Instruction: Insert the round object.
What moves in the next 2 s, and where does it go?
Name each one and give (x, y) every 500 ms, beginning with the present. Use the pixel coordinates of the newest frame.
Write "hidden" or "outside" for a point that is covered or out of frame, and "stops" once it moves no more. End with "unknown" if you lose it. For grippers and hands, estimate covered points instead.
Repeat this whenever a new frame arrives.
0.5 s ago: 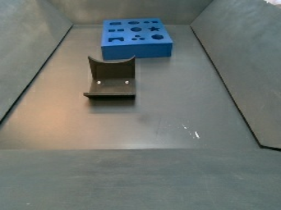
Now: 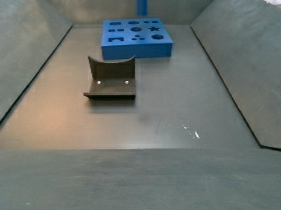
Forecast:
blue round peg: (142, 7) (137, 14) (131, 15) (137, 15) (140, 16)

